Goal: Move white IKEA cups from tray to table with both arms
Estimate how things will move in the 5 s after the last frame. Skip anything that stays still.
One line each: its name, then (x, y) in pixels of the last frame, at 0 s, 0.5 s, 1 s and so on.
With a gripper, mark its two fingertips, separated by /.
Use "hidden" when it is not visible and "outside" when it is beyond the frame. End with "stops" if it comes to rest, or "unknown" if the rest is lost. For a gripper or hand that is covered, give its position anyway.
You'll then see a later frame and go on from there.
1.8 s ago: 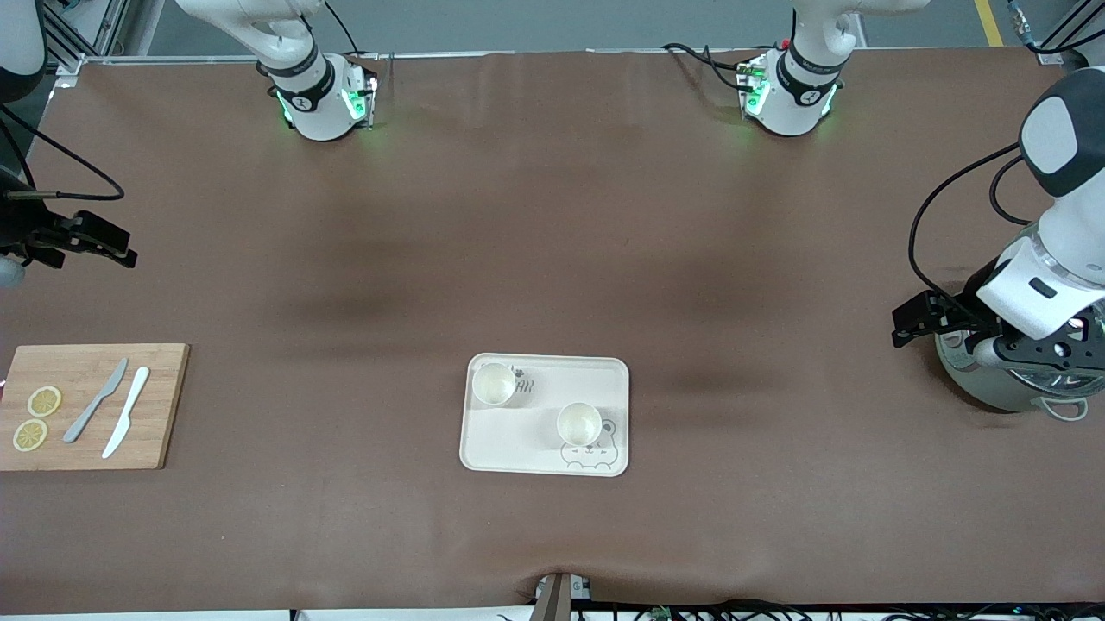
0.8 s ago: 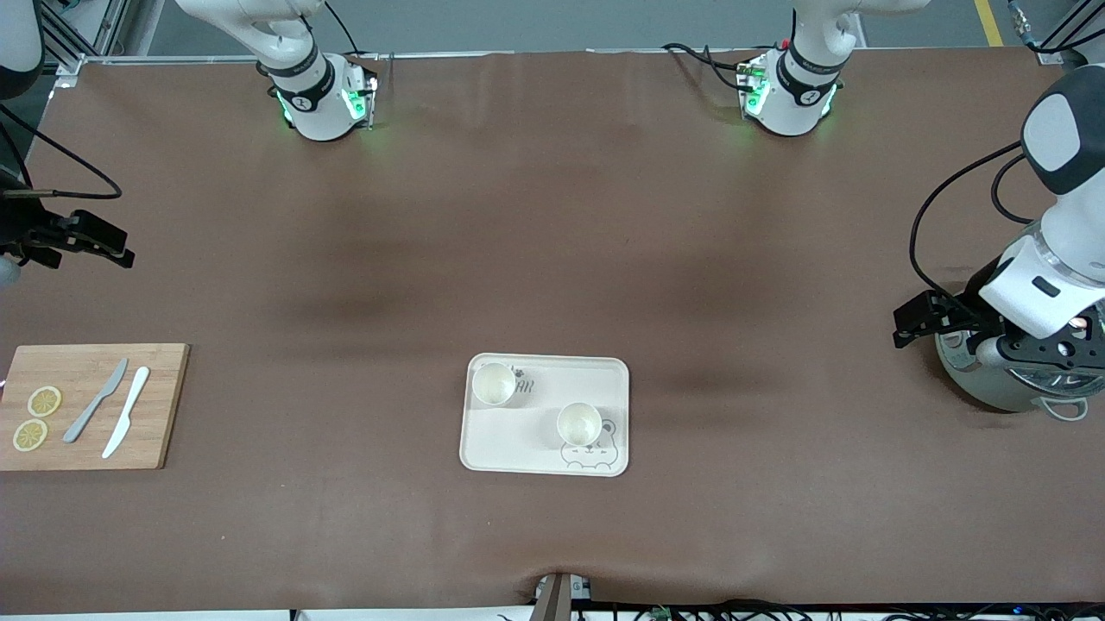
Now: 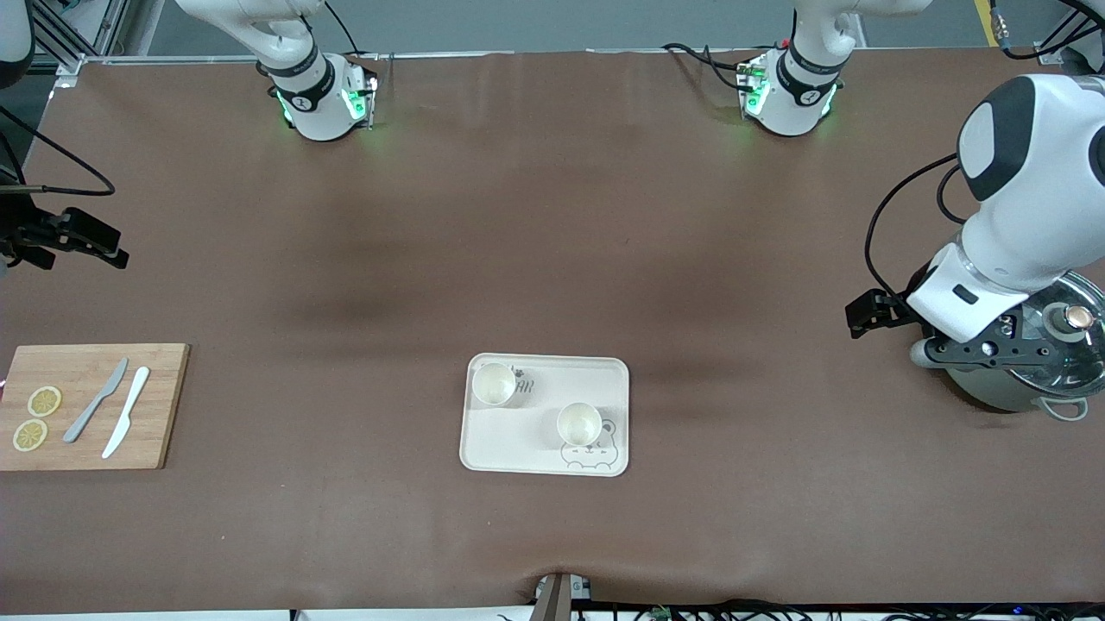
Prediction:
robot's left gripper: (855, 333)/(921, 334) (867, 324)/(934, 329) (843, 334)/(909, 338) (752, 359)/(814, 360) (683, 371)/(742, 370) (649, 377)/(705, 376) (631, 406)/(685, 406) (612, 416)/(665, 415) (602, 430)/(654, 430) (589, 434)/(640, 435) (586, 435)/(636, 437)
robot's right gripper: (56, 264)/(124, 263) (59, 265)/(126, 264) (75, 285)/(140, 284) (87, 289)/(151, 287) (136, 305)/(197, 301) (143, 323)/(203, 319) (153, 342)/(212, 338) (156, 336)/(215, 335) (173, 324)/(230, 332) (189, 314)/(241, 329) (203, 291)/(251, 315)

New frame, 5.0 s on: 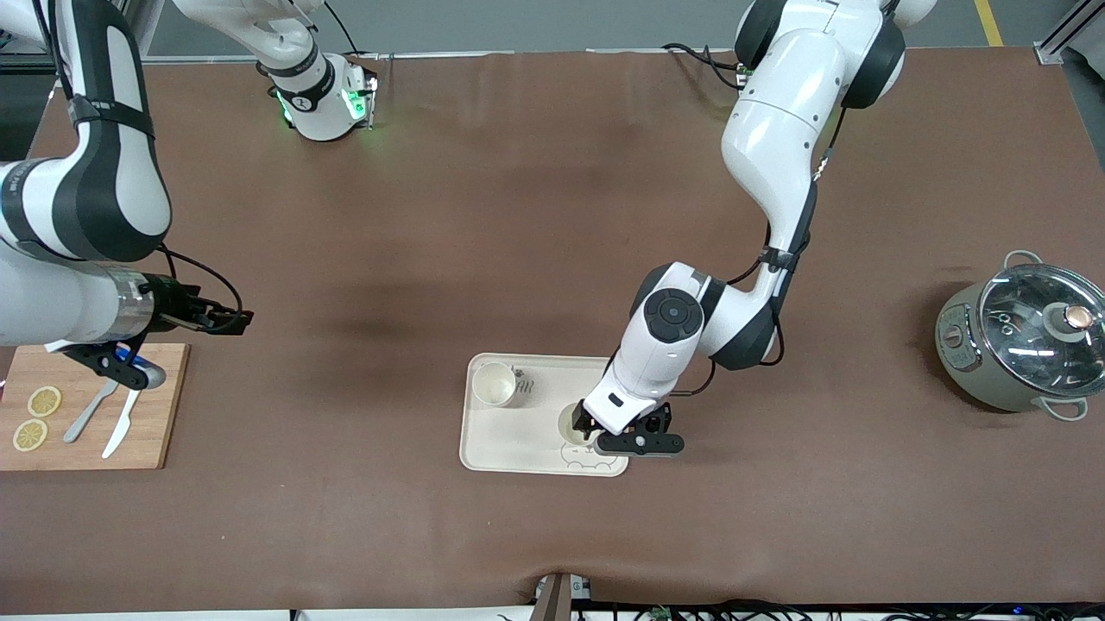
robot's left gripper: (586, 435)/(636, 437) (585, 436)/(635, 438) (585, 436)/(634, 438) (573, 429)/(621, 430) (577, 431)/(625, 431) (579, 432)/(627, 432) (581, 433)/(623, 432) (589, 434)/(611, 434) (598, 434)/(601, 434) stops
robot's right gripper: (201, 293)/(249, 316) (234, 293)/(279, 321) (255, 307)/(295, 340) (291, 314)/(328, 350) (338, 324)/(373, 360) (381, 333)/(412, 371) (413, 335)/(442, 374) (429, 341)/(456, 380) (444, 339)/(470, 378) (463, 345)/(487, 384) (469, 349)/(488, 379)

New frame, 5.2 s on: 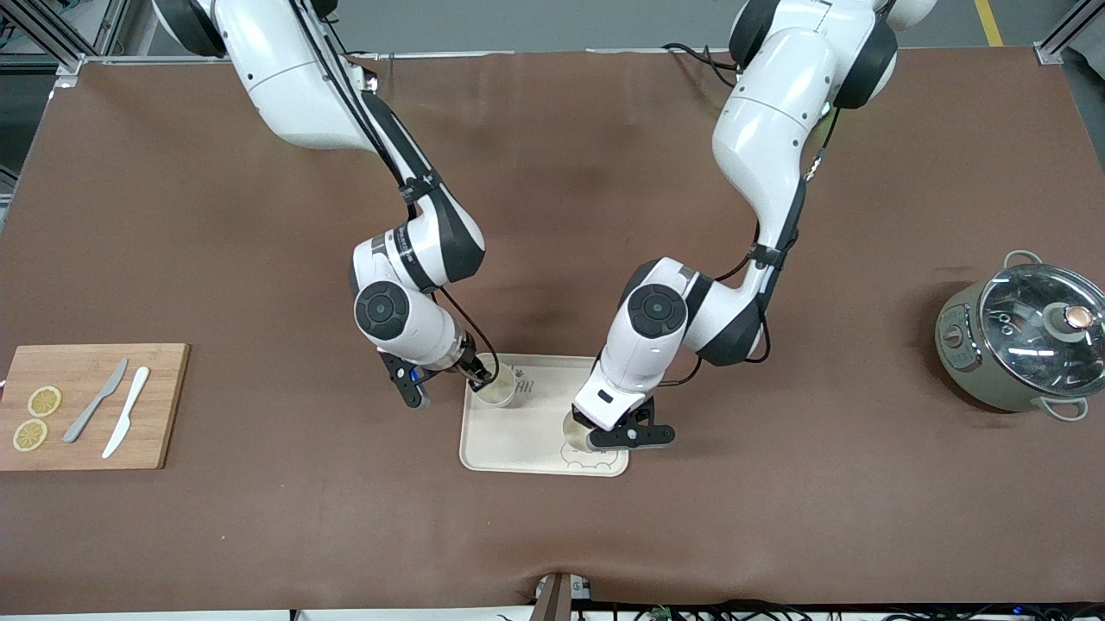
white cup: (495, 383) (498, 384) (500, 385) (498, 386) (486, 384) (452, 378) (418, 372) (383, 369) (347, 367) (314, 364) (280, 361)
white cup: (584, 428) (644, 419) (730, 411) (820, 407) (865, 406) (843, 413) (821, 419) (806, 421) (789, 419) (780, 421) (775, 426)
robot's left gripper: (599, 432)/(601, 432) (646, 419)/(649, 419) (753, 414)/(755, 414) (847, 409)/(850, 409) (903, 409)/(906, 408) (884, 413)/(887, 413) (842, 421)/(844, 421) (825, 424)/(827, 424) (806, 421)/(809, 421) (797, 425)/(799, 425) (792, 427)/(794, 427)
robot's right gripper: (473, 353)/(487, 376) (487, 364)/(493, 375) (491, 369)/(492, 370) (494, 378)/(495, 379) (473, 370)/(474, 371) (432, 371)/(434, 371) (403, 363)/(405, 363) (369, 361)/(370, 362) (331, 360)/(332, 361) (295, 356)/(296, 357) (258, 355)/(259, 355)

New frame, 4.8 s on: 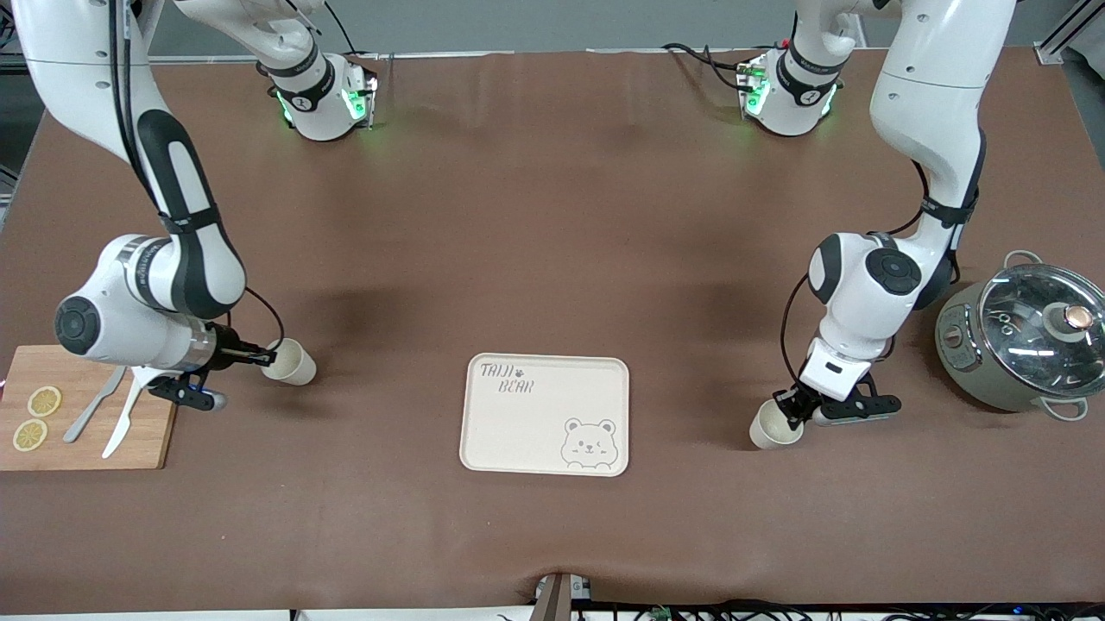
white cup: (290, 362) (261, 359) stops
robot's left gripper: (792, 427)/(794, 427) (791, 430)/(792, 429) (790, 432)/(792, 431) (787, 432)/(794, 431) (778, 439)/(816, 434) (794, 438)/(844, 431) (831, 399)/(889, 392) (884, 342)/(949, 339) (938, 291)/(1009, 289) (953, 282)/(1024, 279) (950, 282)/(1021, 279)
robot's right gripper: (272, 356)/(273, 356) (241, 354)/(242, 354) (240, 351)/(241, 352) (237, 351)/(238, 351) (232, 350)/(243, 352) (214, 347)/(251, 356) (205, 351)/(243, 360) (142, 366)/(187, 374) (124, 376)/(178, 380) (100, 368)/(159, 374) (67, 352)/(131, 358)

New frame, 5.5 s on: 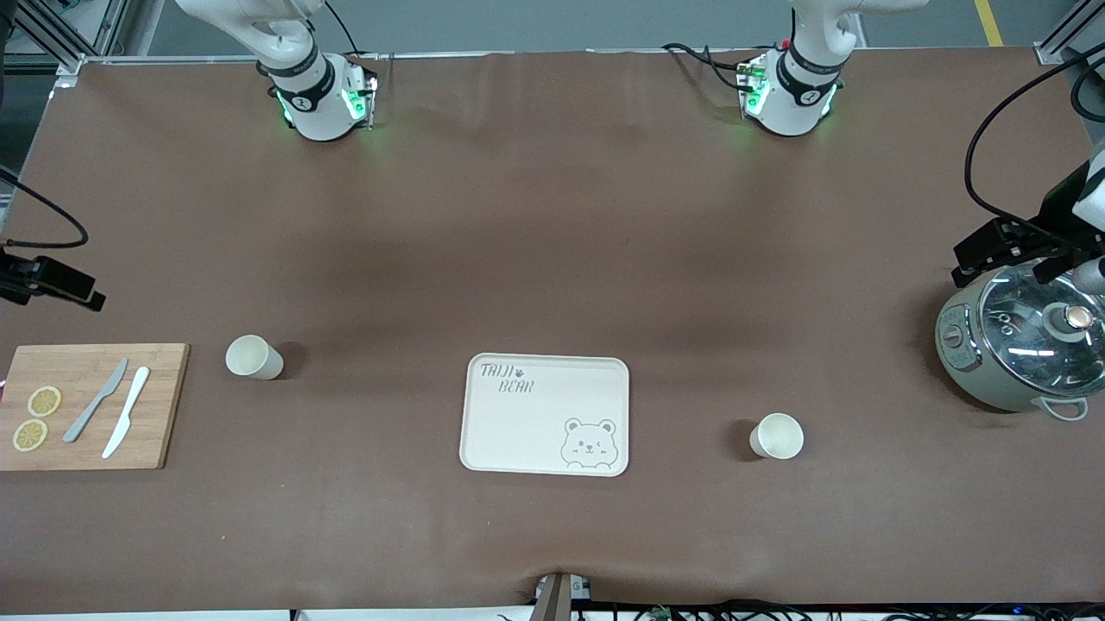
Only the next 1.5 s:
robot's right gripper: (32, 299)/(100, 305) (43, 265)/(108, 270) (42, 254)/(108, 258) (37, 254)/(104, 257)

